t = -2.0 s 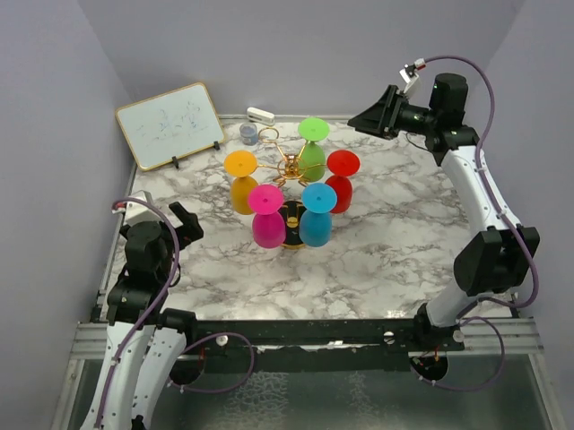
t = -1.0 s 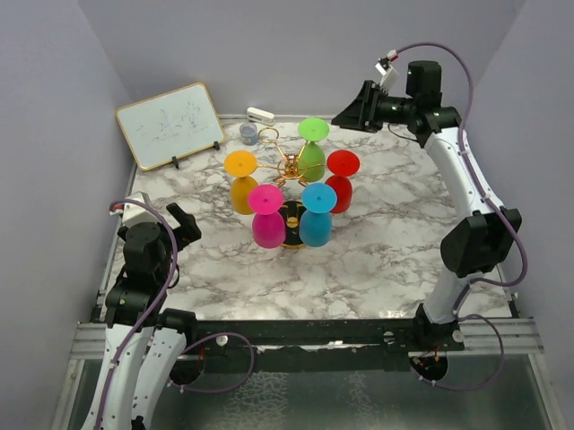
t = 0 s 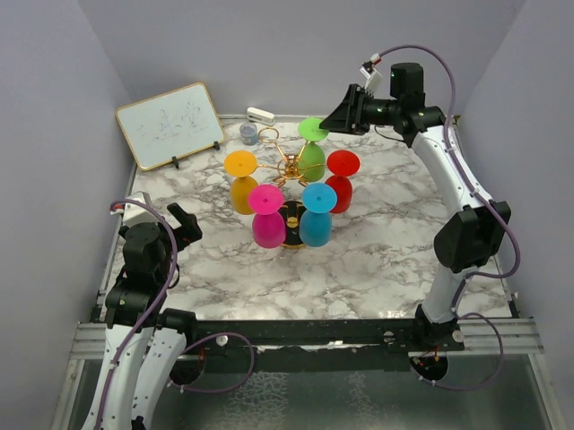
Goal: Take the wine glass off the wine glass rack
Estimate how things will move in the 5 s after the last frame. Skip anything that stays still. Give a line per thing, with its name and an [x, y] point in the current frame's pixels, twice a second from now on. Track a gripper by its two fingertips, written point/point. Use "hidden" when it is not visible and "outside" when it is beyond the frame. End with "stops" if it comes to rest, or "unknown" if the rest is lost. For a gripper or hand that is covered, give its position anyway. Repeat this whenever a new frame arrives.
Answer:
green wine glass: [312, 154] [312, 154] [315, 147] [318, 142] [313, 151] [333, 142] [400, 102] [402, 129] [370, 137] [337, 112] [294, 123]
robot's left gripper: [162, 228]/[193, 215] [162, 228]/[193, 215] [162, 228]/[193, 215] [162, 228]/[193, 215] [162, 228]/[193, 215] [163, 228]/[192, 215] [185, 219]/[186, 219] [215, 194]/[233, 193] [240, 191]/[245, 185] [245, 187]/[248, 176] [249, 194]/[247, 177]
robot's right gripper: [320, 126]/[327, 129] [319, 128]/[323, 129] [320, 124]/[321, 124] [320, 127]/[320, 127] [319, 135]/[319, 135] [333, 129]/[334, 130] [389, 117]/[390, 116] [394, 175]/[395, 174] [374, 187]/[374, 185] [330, 159]/[331, 158] [283, 188]/[284, 187]

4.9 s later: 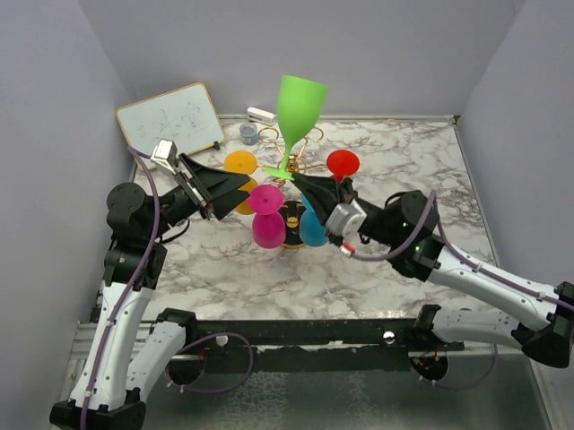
green wine glass: [297, 117] [280, 147] [272, 155] [264, 167] [258, 183] [252, 203] [245, 211] [243, 210] [243, 208] [260, 181] [331, 91]
robot's left gripper: [248, 191]/[248, 175] [248, 197]/[246, 179] [248, 196]/[247, 186] [249, 196]/[249, 195] [236, 187]/[236, 187] [216, 205]/[217, 205] [196, 208]/[197, 208] [197, 207]/[198, 207] [197, 207]/[198, 207] [177, 210]/[202, 203] [169, 220]/[197, 209]
robot's right gripper: [291, 175]/[291, 174] [270, 203]/[271, 202] [259, 213]/[259, 212] [258, 217]/[261, 214] [318, 206]/[330, 193] [329, 128]/[339, 122] [282, 189]/[291, 173] [276, 209]/[284, 191] [265, 195]/[267, 191] [283, 171]/[284, 170] [346, 89]/[348, 88]

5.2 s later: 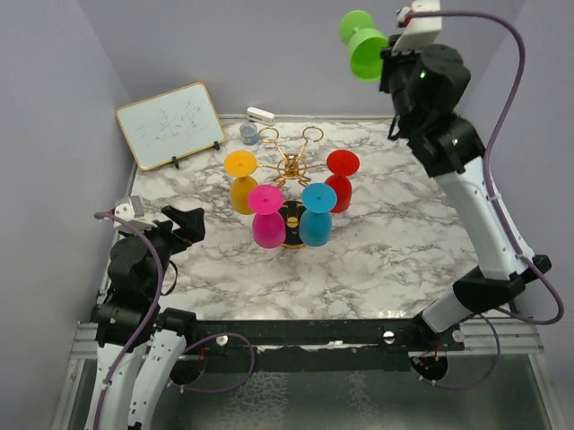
green wine glass: [365, 47] [432, 128] [422, 166] [424, 167] stops
red wine glass: [339, 185] [339, 185] [339, 185] [339, 185] [339, 185] [339, 185] [339, 185] [338, 182] [336, 174] [336, 167] [330, 169]
robot's right gripper: [391, 51]/[393, 51] [446, 134]/[447, 134] [440, 169]/[441, 169] [437, 169]/[443, 172] [438, 133]/[458, 147] [354, 153]/[368, 159] [348, 166]/[359, 172] [348, 165]/[354, 168] [350, 164]/[351, 164] [348, 157]/[348, 158] [344, 161]/[344, 161]

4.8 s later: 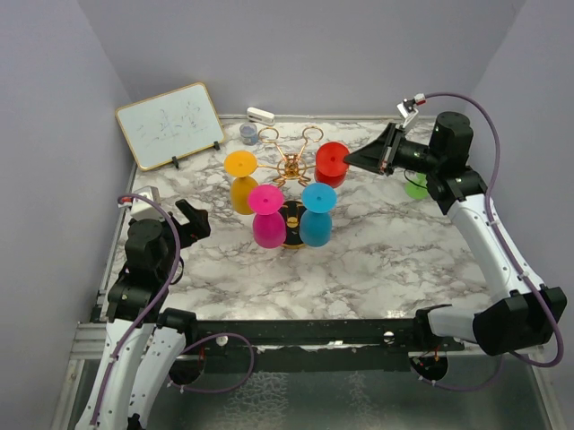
red wine glass: [331, 167] [327, 172] [327, 172] [328, 174] [329, 174] [331, 176] [337, 178] [343, 180] [343, 181] [339, 179] [338, 174]
robot's right gripper: [345, 159]/[346, 159] [341, 163]/[341, 163] [341, 164]/[341, 165] [340, 167]/[340, 167] [341, 162]/[341, 163] [340, 164]/[340, 165] [333, 164]/[333, 164] [346, 171]/[347, 171] [346, 175]/[347, 175] [342, 171]/[343, 171] [341, 167]/[342, 167]

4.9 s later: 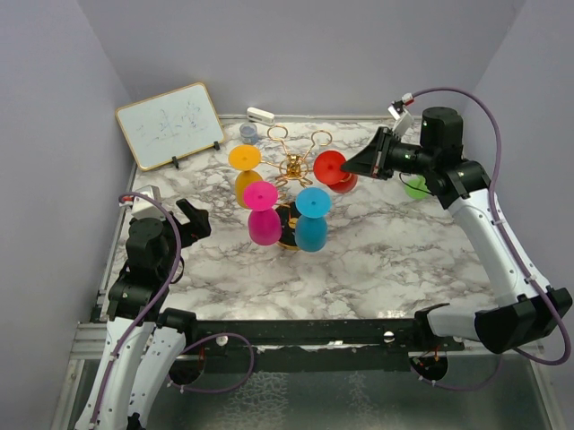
red wine glass: [338, 174] [336, 177] [336, 181] [350, 185] [378, 169] [388, 119] [332, 90] [276, 115] [253, 145] [244, 158] [244, 173]
robot's left gripper: [175, 221]/[205, 210] [175, 221]/[205, 210] [175, 221]/[205, 210] [175, 221]/[205, 210] [176, 221]/[205, 211] [196, 196]/[217, 192] [227, 190]/[235, 181] [232, 191]/[232, 178] [236, 203]/[232, 187] [237, 199]/[235, 194] [237, 200]/[237, 199]
robot's right gripper: [341, 167]/[342, 167] [336, 170]/[337, 170] [340, 174]/[340, 174] [352, 183]/[353, 183] [380, 179]/[381, 179] [390, 157]/[391, 156] [351, 135]/[352, 134] [272, 189]/[273, 188] [263, 203]/[264, 202] [250, 211]/[251, 210] [270, 217]/[278, 204]

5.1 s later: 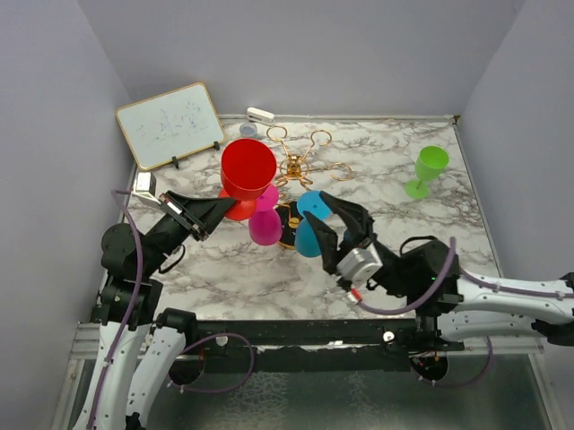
red wine glass: [247, 174] [254, 200] [254, 219] [253, 229] [252, 229] [316, 166] [376, 91] [394, 70] [426, 95] [411, 123] [401, 154]
robot's left gripper: [234, 197]/[234, 197] [212, 199]/[212, 199] [209, 207]/[210, 207] [208, 213]/[209, 214] [208, 213]/[208, 213] [180, 210]/[208, 211] [174, 222]/[203, 215] stops
robot's right gripper: [304, 209]/[317, 193] [315, 215]/[319, 209] [299, 247]/[307, 232] [291, 231]/[303, 215] [276, 219]/[277, 218] [336, 178]/[337, 177] [401, 101]/[404, 100] [362, 44]/[364, 44] [439, 103]/[440, 103] [423, 127]/[424, 127] [416, 162]/[417, 162]

